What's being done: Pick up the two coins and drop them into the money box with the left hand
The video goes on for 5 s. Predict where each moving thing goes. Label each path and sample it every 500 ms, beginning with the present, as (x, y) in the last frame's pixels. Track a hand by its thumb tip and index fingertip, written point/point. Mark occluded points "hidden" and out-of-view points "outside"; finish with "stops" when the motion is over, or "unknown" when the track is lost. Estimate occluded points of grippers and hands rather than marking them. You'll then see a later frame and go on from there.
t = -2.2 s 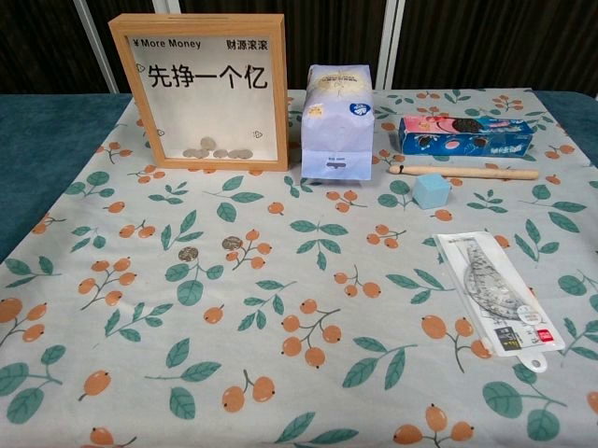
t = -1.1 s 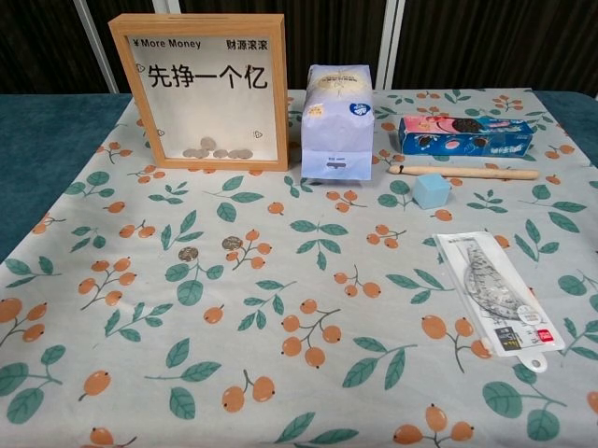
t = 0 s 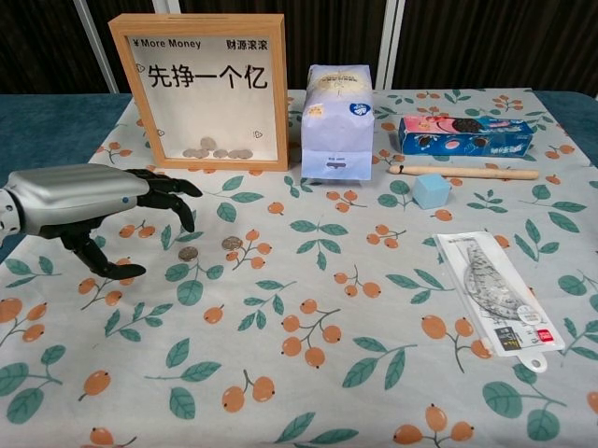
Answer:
silver coin: (188, 254) (188, 254) (188, 254) (188, 254) (187, 254) (184, 256) (181, 255) (176, 258) (169, 256) (144, 175) (104, 83)
left robot hand: (144, 271)/(191, 231) (148, 268)/(185, 240) (155, 272)/(191, 245) (157, 275)/(193, 251) (159, 277)/(192, 256) (159, 275)/(188, 257) (156, 272)/(185, 255) (160, 268)/(178, 256) (168, 257)/(170, 251) (143, 178)/(146, 171) (103, 87)/(108, 78)

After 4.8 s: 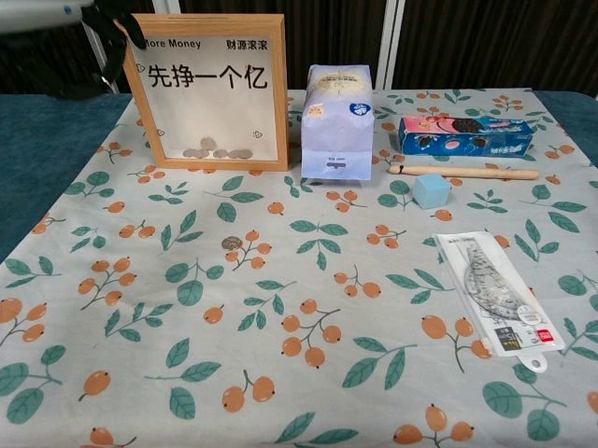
silver coin: (104, 83) hidden hidden hidden hidden (189, 2) (194, 8) (198, 8) (199, 11) stops
left robot hand: (103, 87)/(108, 78) outside outside outside outside (186, 3)/(191, 1) (192, 7)/(197, 4) (196, 7)/(201, 3) (197, 11)/(202, 6) stops

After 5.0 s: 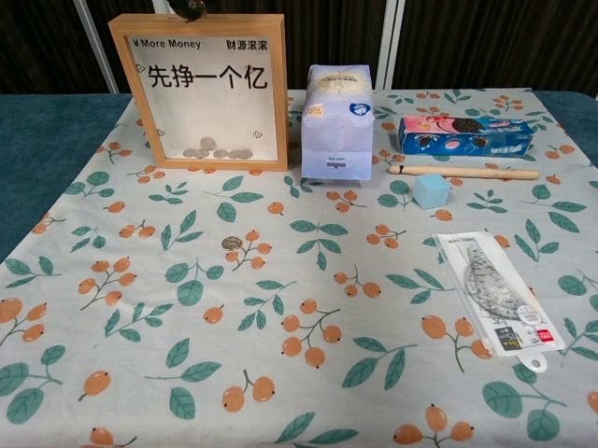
silver coin: (198, 13) (206, 50) (207, 115) (206, 144) (206, 144) hidden (206, 144) stops
left robot hand: (196, 13)/(202, 8) (191, 9)/(205, 8) outside outside (206, 119)/(221, 105) (237, 219)/(255, 209) (233, 238)/(255, 227) (224, 245)/(247, 234) (221, 248)/(243, 237) (220, 250)/(241, 240) (217, 248)/(238, 239)

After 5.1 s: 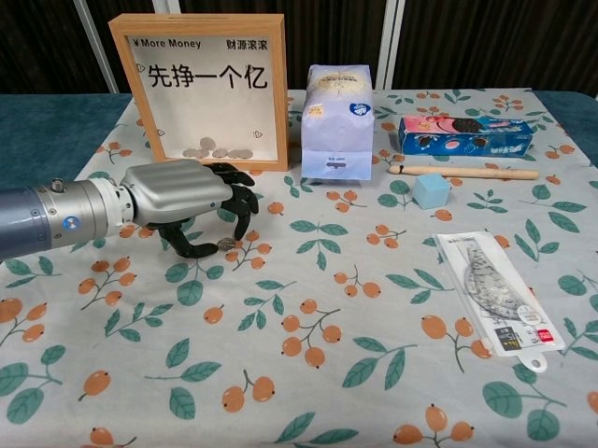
silver coin: (226, 245) (226, 245) (226, 245) (225, 246) (224, 247) (223, 247) (223, 247) (217, 247) (218, 244) (219, 206) (235, 86)
left robot hand: (217, 247)/(237, 239) (214, 244)/(234, 236) (210, 246)/(230, 239) (210, 249)/(230, 243) (214, 249)/(229, 246) (216, 250)/(228, 247) (217, 249)/(227, 247) (214, 250)/(220, 247) (215, 246)/(221, 243) (216, 211)/(224, 207) (234, 93)/(243, 87)

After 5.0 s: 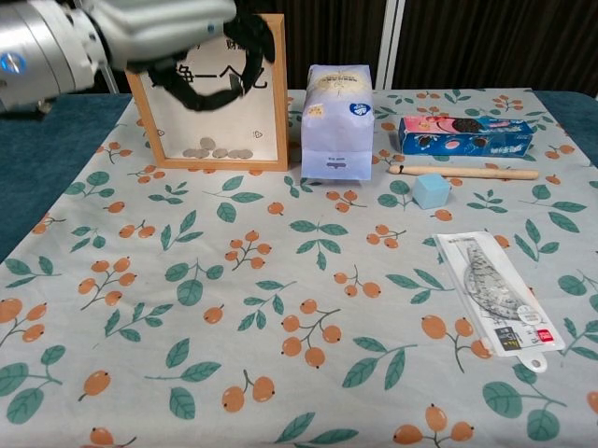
silver coin: (235, 86) hidden hidden hidden hidden hidden (197, 5) stops
left robot hand: (234, 93)/(243, 87) outside outside outside outside outside (195, 12)/(201, 4) stops

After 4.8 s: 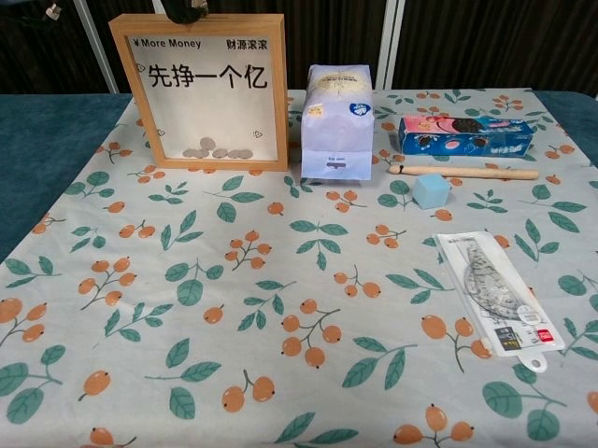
silver coin: (199, 6) (199, 6) (199, 6) (202, 9) (202, 10) (201, 10) (200, 14) (213, 148) (225, 153) stops

